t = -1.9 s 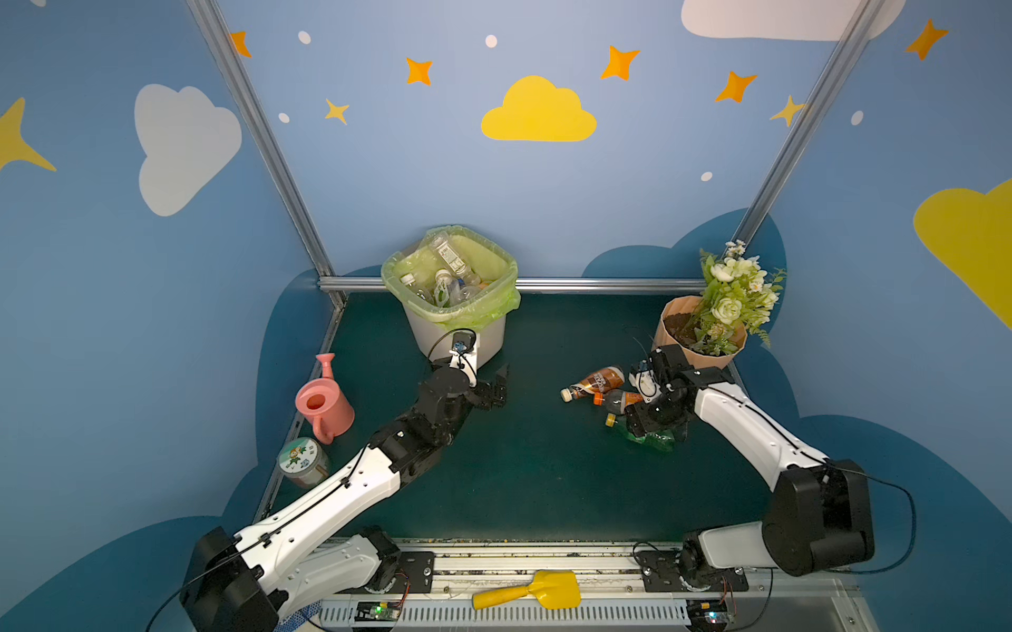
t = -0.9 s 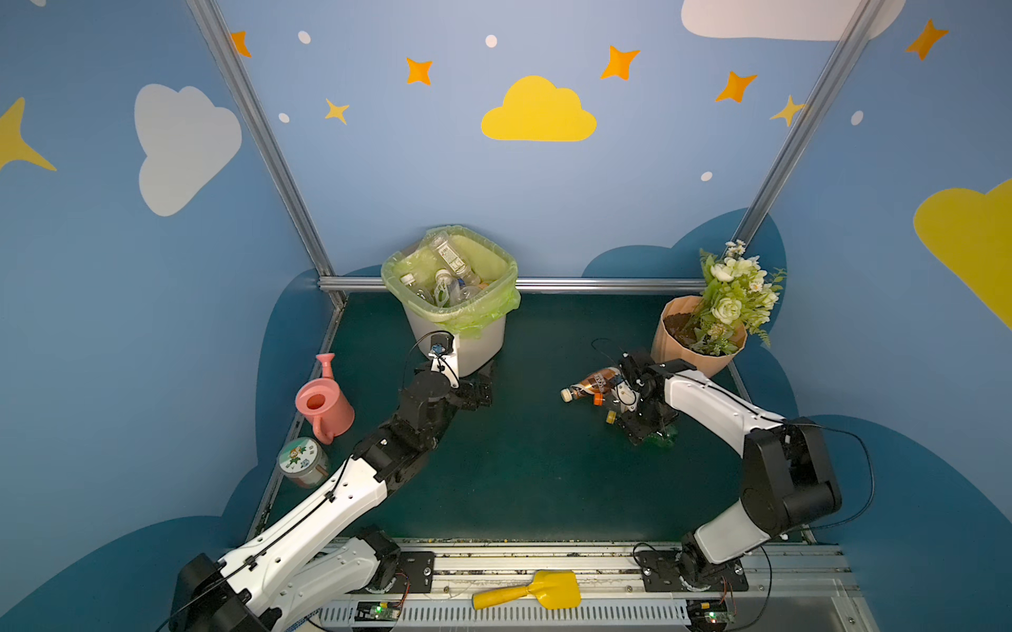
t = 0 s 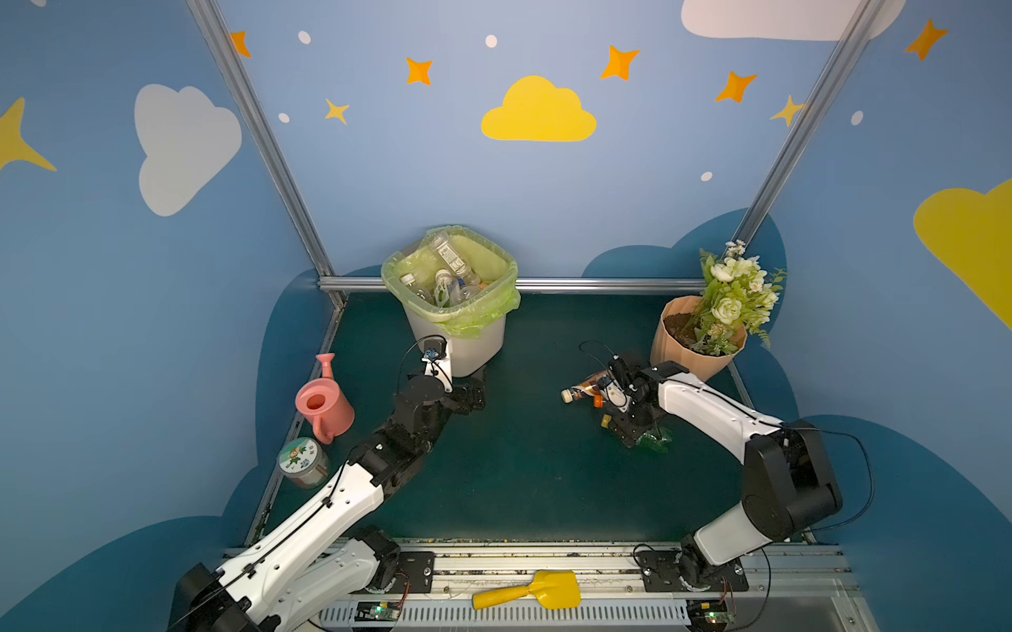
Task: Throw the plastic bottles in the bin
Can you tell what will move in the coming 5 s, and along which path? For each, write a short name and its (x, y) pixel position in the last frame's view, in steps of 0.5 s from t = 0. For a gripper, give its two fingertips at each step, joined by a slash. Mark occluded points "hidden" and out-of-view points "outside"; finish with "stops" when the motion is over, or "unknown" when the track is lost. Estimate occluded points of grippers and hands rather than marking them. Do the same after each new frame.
green plastic bottle: (639, 434) (637, 439) (629, 421) (601, 338) (528, 228) (482, 247) (474, 258) (473, 258) (473, 258) (474, 258) (495, 262)
left gripper: (484, 368)/(484, 393) (478, 371)/(478, 397) (463, 363)/(466, 390) (433, 365)/(443, 392) (419, 373)/(433, 398) (423, 377)/(436, 402) (422, 329)/(436, 354) (421, 281)/(435, 304) (423, 277)/(438, 301) (417, 279)/(433, 298) (427, 283)/(438, 292)
right gripper: (612, 427)/(629, 446) (610, 428)/(626, 450) (608, 410)/(625, 430) (587, 337)/(595, 358) (515, 225)/(529, 252) (503, 221)/(523, 246) (543, 273)/(557, 293) (590, 320)/(597, 338) (631, 326)/(638, 347) (644, 330)/(651, 352) (647, 332)/(652, 354)

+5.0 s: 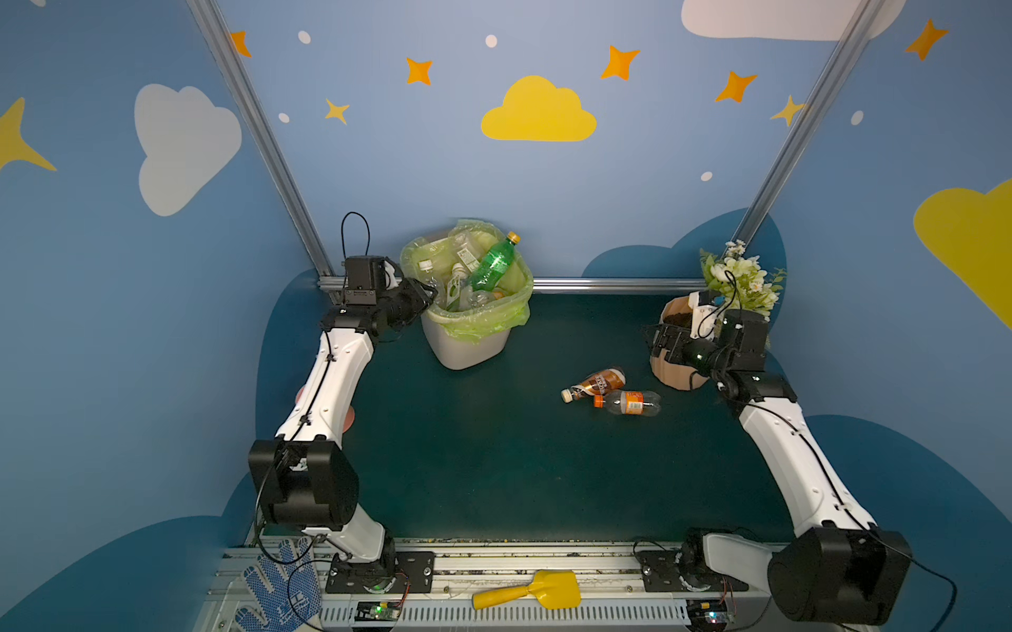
green plastic bottle: (495, 262) (495, 259) (487, 261) (486, 264) (487, 269) (485, 273) (480, 277) stops
white bin with green liner: (466, 294) (468, 294) (462, 297) (461, 303) (461, 308) (462, 316) stops
left gripper: (427, 283)/(438, 292) (433, 278)/(443, 286) (433, 284)/(440, 294) (443, 294)/(447, 307) (451, 305)/(454, 322) (466, 319)/(465, 340) (480, 324)/(477, 348) (491, 324)/(485, 349) (490, 329)/(481, 359) (473, 335)/(468, 371) (454, 340)/(454, 379)
right gripper: (647, 332)/(652, 354) (648, 338)/(652, 360) (648, 338)/(652, 360) (646, 340)/(650, 362) (644, 342)/(649, 364) (642, 343)/(648, 365) (639, 346)/(646, 367) (620, 358)/(629, 378) (601, 370)/(613, 389) (590, 367)/(610, 384) (579, 365)/(604, 382)

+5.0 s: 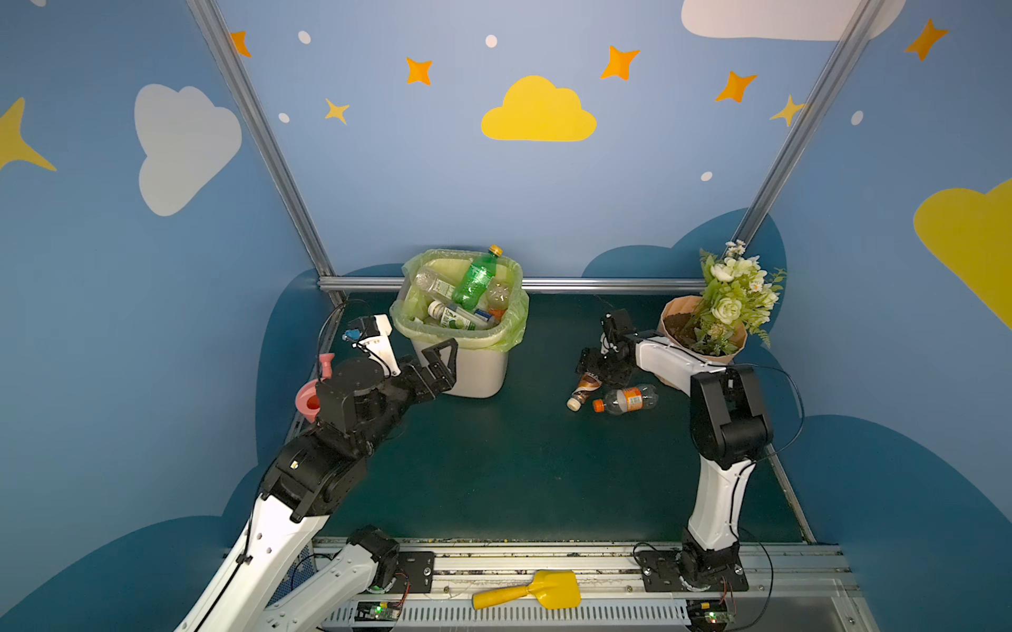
brown-labelled bottle: (590, 382) (582, 376) (603, 293) (522, 268) (458, 304) (451, 318) stops
clear bottle with orange cap: (628, 400) (628, 400) (629, 401) (629, 401) (629, 401) (629, 401) (629, 401) (629, 402) (627, 403) (623, 382) (586, 285)
left gripper: (454, 340)/(454, 379) (430, 351)/(436, 390) (401, 368)/(415, 399) (396, 374)/(412, 401) (396, 374)/(410, 404) (414, 369)/(426, 403) (446, 368)/(452, 403) (455, 370)/(460, 404) (447, 371)/(454, 405) (437, 375)/(445, 410) (422, 379)/(434, 413)
right gripper: (579, 365)/(604, 382) (572, 363)/(598, 378) (593, 283)/(608, 308) (510, 259)/(525, 283) (514, 260)/(530, 285) (629, 323)/(626, 346) (649, 372)/(657, 399) (637, 386)/(651, 413) (622, 385)/(644, 415) (612, 372)/(635, 397) (573, 280)/(594, 310)

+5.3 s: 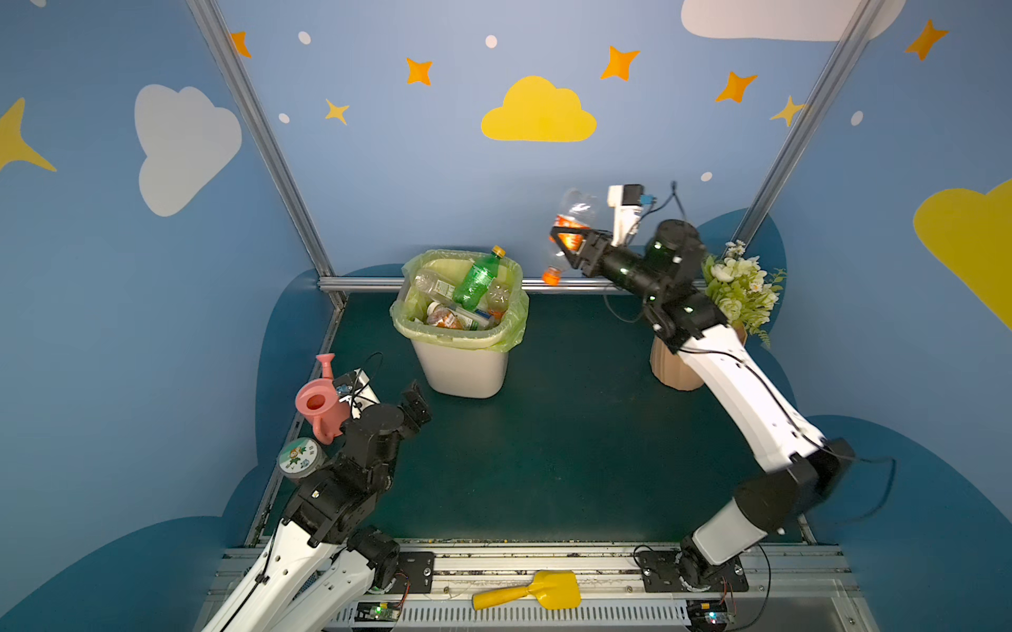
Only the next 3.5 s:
clear bottle with orange cap: (566, 234) (462, 308) stops
left gripper: (414, 381)/(428, 414) (416, 384)/(430, 417) (410, 385)/(424, 413) (402, 387)/(418, 408) (388, 390)/(411, 400) (394, 388)/(415, 393) stops
right gripper: (552, 231)/(572, 264) (492, 261)/(509, 284) (590, 345)/(601, 368) (652, 399)/(658, 421) (638, 392)/(645, 412) stops

